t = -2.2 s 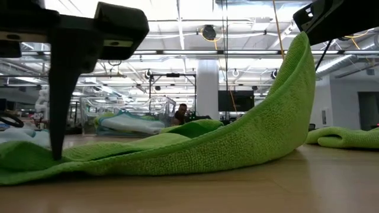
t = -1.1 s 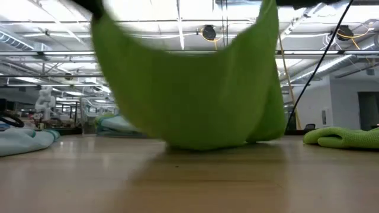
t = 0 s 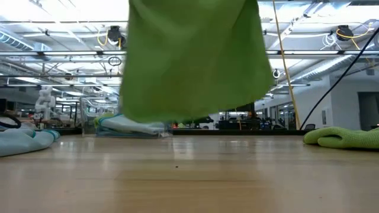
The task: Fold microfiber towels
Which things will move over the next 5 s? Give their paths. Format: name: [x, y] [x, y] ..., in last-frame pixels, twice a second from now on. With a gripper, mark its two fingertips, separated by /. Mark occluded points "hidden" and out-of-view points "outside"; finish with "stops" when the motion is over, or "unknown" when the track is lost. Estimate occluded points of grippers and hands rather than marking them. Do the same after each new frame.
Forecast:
green microfiber towel: [195, 41] [197, 59] [178, 74] [175, 92] [164, 128] [178, 153] [189, 161] stops
robot's left gripper: outside outside outside outside outside outside [113, 21]/[105, 5] [107, 64]/[106, 60] [115, 84]/[120, 82] [83, 107]/[90, 107] [67, 144]/[77, 144]
robot's right gripper: outside outside [264, 7]/[264, 7] [345, 64]/[344, 64] [374, 50]/[357, 62] [319, 61]/[303, 77] [266, 136]/[263, 135] [284, 147]/[284, 146] [270, 105]/[270, 105] [286, 117]/[286, 117] [277, 111]/[278, 109]

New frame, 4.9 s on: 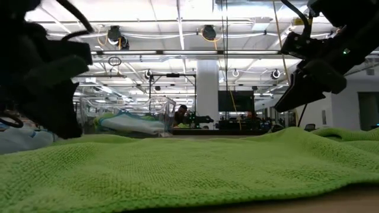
green microfiber towel: [189, 160] [189, 160] [189, 160] [189, 160] [190, 158] [192, 154] [190, 154] [189, 154] [189, 154] stops
robot's left gripper: [71, 137]/[79, 138] [90, 141]/[101, 140] [99, 137]/[100, 137] [75, 144]/[85, 144] [112, 139]/[112, 140] [116, 133]/[122, 134] [86, 129]/[97, 133] [66, 117]/[69, 122] [74, 134]/[69, 145] [101, 123]/[99, 131] [112, 121]/[113, 123]
robot's right gripper: [277, 110]/[277, 108] [277, 110]/[278, 109] [243, 80]/[244, 88] [238, 89]/[239, 96] [237, 88]/[238, 95] [237, 90]/[239, 97] stops

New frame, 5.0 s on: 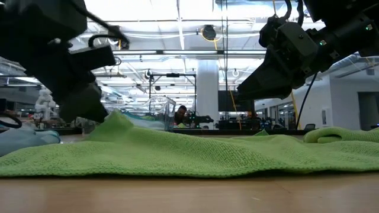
green microfiber towel: [189, 151] [189, 151] [189, 151] [189, 151] [189, 151] [189, 151] [189, 151] [187, 149] [183, 146] stops
robot's left gripper: [112, 121]/[113, 123] [105, 127]/[109, 127] [98, 130]/[109, 129] [112, 117]/[119, 115] [116, 116]/[125, 112] [96, 139]/[106, 136] [113, 132]/[120, 130] [136, 103]/[136, 103] [131, 97]/[131, 97] [135, 92]/[135, 92] [140, 85]/[140, 86]
robot's right gripper: [238, 92]/[240, 99] [238, 93]/[240, 99] [238, 93]/[240, 99] [239, 93]/[240, 99] [238, 93]/[240, 99] [238, 93]/[240, 99] [238, 93]/[240, 99] [190, 75]/[193, 83] [144, 63]/[143, 80] [149, 74]/[143, 96] [152, 70]/[144, 95]

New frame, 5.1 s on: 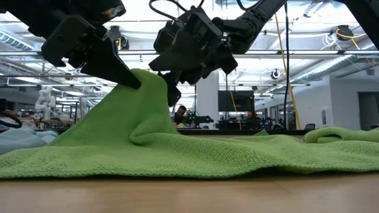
robot's left gripper: [140, 86]/[140, 86] [139, 87]/[139, 87] [136, 100]/[136, 100] [135, 100]/[135, 100] [135, 100]/[135, 100] [136, 98]/[136, 98] [136, 97]/[136, 98] [136, 98]/[136, 98] [136, 98]/[136, 99] [132, 104]/[133, 104] [113, 112]/[119, 107]
robot's right gripper: [150, 67]/[141, 91] [139, 65]/[137, 72] [137, 89]/[136, 89] [141, 91]/[140, 90] [145, 89]/[147, 84] [151, 87]/[149, 100] [143, 69]/[137, 83] [140, 74]/[137, 81] [135, 82]/[134, 83] [138, 92]/[138, 92] [155, 95]/[155, 95]

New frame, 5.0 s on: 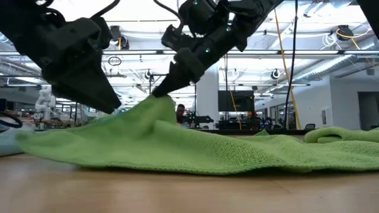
green microfiber towel: [189, 145] [192, 139] [194, 139] [198, 139] [195, 133] [198, 95] [160, 80] [170, 86] [167, 84] [181, 77] [173, 100]
robot's left gripper: [113, 112]/[119, 107] [99, 135]/[106, 129] [91, 152]/[104, 135] [81, 156]/[86, 150] [82, 128]/[82, 128] [105, 29]/[105, 29] outside [89, 8]/[89, 8] [85, 11]/[85, 10] outside [95, 11]/[95, 11]
robot's right gripper: [155, 95]/[155, 95] [160, 80]/[160, 80] [161, 82]/[161, 82] [165, 85]/[165, 85] [174, 67]/[174, 67] outside outside outside outside outside outside

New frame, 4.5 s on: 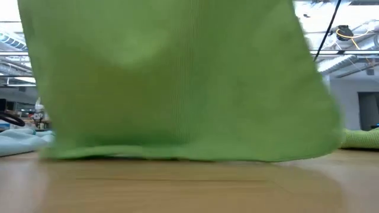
green microfiber towel: [181, 77] [173, 100] [166, 123] [165, 127] [163, 128] [165, 130] [164, 134] [163, 137] [161, 139] [157, 139] [162, 150]
robot's left gripper: outside [95, 11]/[95, 11] [100, 66]/[99, 66] [76, 73]/[76, 73] [58, 86]/[57, 85] [47, 86]/[46, 85] [46, 99]/[44, 98] [35, 111]/[34, 110] [24, 101]/[23, 100] [7, 89]/outside [1, 78]/outside
robot's right gripper: outside outside [230, 68]/[230, 68] [236, 80]/[236, 80] [246, 78]/[246, 78] [260, 94]/[260, 94] [269, 110]/[269, 110] [271, 112]/[271, 112] [276, 129]/[276, 129] [281, 128]/[278, 134] [312, 118]/[302, 133]

